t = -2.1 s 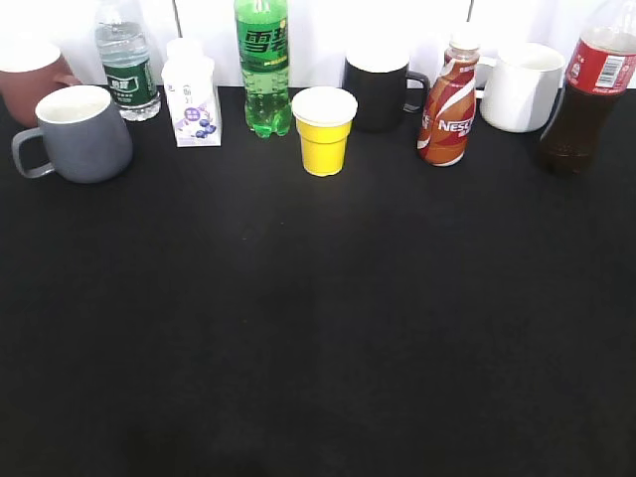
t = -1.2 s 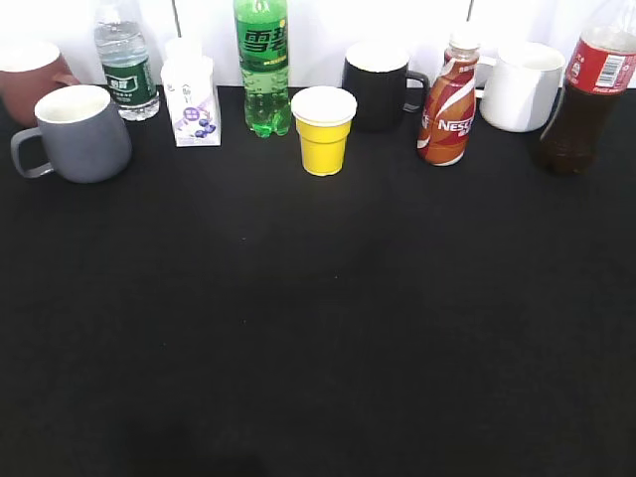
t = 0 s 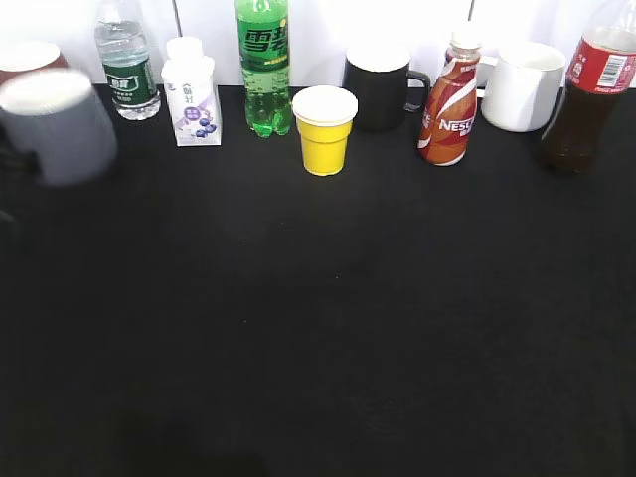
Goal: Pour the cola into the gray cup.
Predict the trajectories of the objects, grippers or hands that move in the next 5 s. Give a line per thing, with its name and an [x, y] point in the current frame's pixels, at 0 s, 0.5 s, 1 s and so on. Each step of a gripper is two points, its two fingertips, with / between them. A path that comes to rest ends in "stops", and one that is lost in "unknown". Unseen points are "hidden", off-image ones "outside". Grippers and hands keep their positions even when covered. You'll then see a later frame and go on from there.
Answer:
gray mug: [53, 127] [102, 151] [101, 146] [99, 141] [115, 153] [153, 182] [191, 215] [198, 230] [202, 238] stops
cola bottle with red label: [593, 83] [593, 83] [593, 83] [594, 83] hidden hidden [380, 48] [324, 92] [324, 100] stops
robot's left gripper: [4, 128]/[10, 128] [50, 132]/[56, 133] [47, 122]/[54, 123] [47, 121]/[54, 122] [58, 124]/[65, 125] [111, 140]/[117, 143] [164, 169]/[169, 173] [167, 170]/[171, 174] [174, 170]/[179, 174] stops
robot's right gripper: outside outside [566, 124]/[624, 128] [549, 109]/[597, 113] [558, 110]/[591, 111] outside [370, 82]/[396, 36] [366, 91]/[377, 42] [372, 74]/[379, 26] [376, 70]/[382, 22] [377, 66]/[382, 18]

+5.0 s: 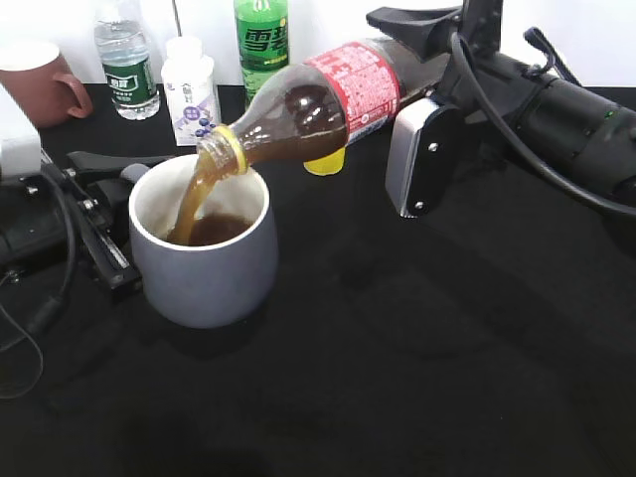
gray mug: [202, 241] [200, 236] [184, 199] [83, 152] [69, 140] [84, 137] [92, 135] stops
cola bottle with red label: [326, 100] [326, 86] [393, 36] [484, 30] [547, 40] [603, 51] [614, 65] [560, 83] stops
robot's left gripper: [174, 171]/[179, 175] [174, 171]/[179, 176] [159, 156]/[165, 160] outside/[1, 124] [44, 130]/[50, 130] [11, 150]/[36, 151] outside outside outside outside outside
robot's right gripper: [377, 66]/[382, 18] [376, 63]/[383, 14] [365, 61]/[396, 18] [402, 56]/[440, 45] [491, 43]/[535, 38] [514, 58]/[557, 55] [562, 87]/[598, 87] [520, 104]/[570, 104] [590, 209]/outside outside outside

